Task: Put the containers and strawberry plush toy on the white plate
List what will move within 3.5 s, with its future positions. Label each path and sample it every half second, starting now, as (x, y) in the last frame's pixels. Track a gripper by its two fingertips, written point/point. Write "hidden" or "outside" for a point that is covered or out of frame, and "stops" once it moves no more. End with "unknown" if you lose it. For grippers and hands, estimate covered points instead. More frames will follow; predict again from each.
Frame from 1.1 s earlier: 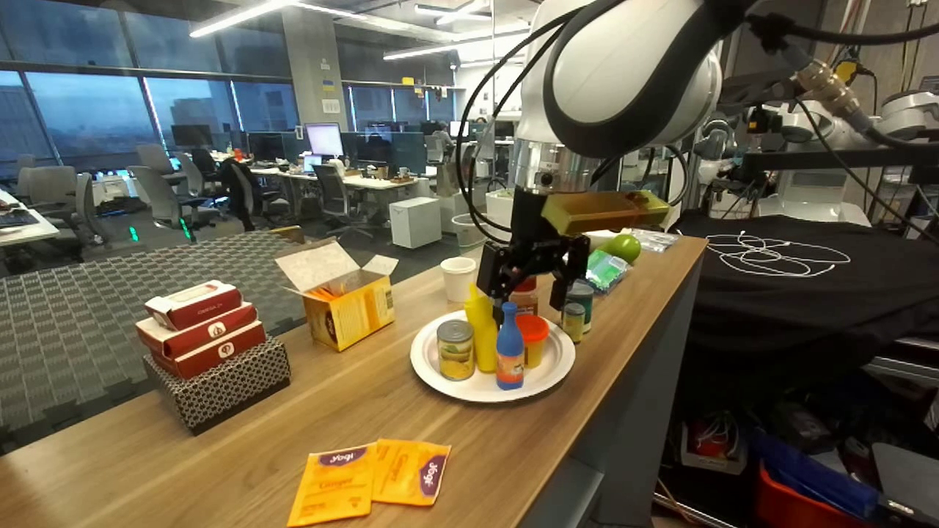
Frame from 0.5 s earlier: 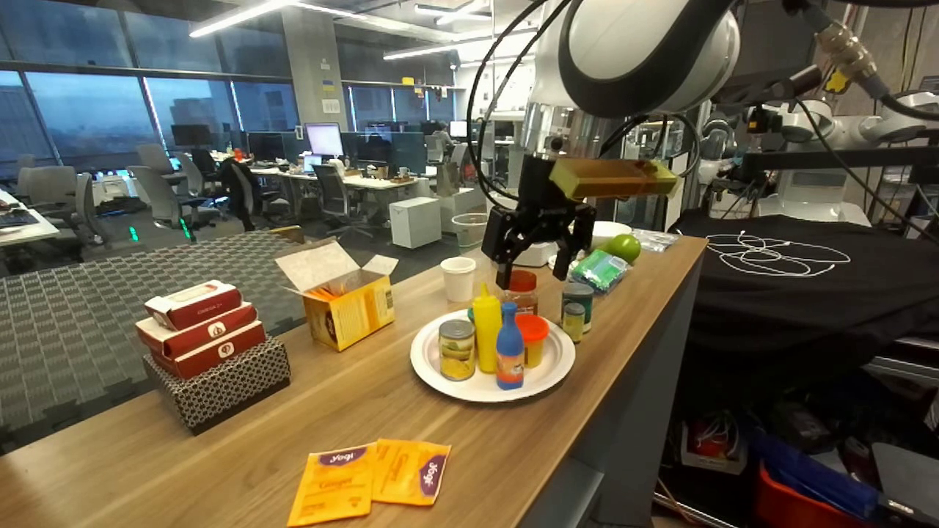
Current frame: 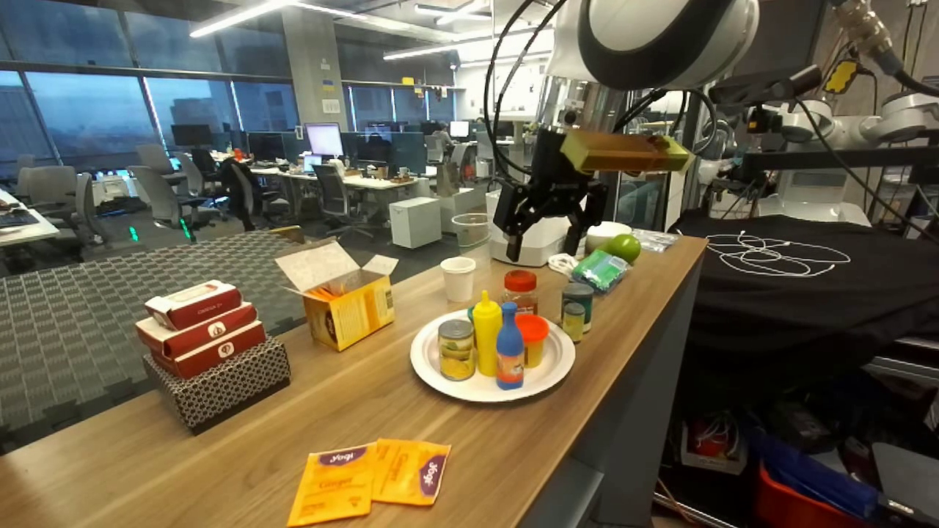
gripper: (567, 254)/(514, 259) (597, 259)/(541, 262) (609, 260)/(551, 261) (658, 213)/(591, 220) (683, 198)/(613, 208) stops

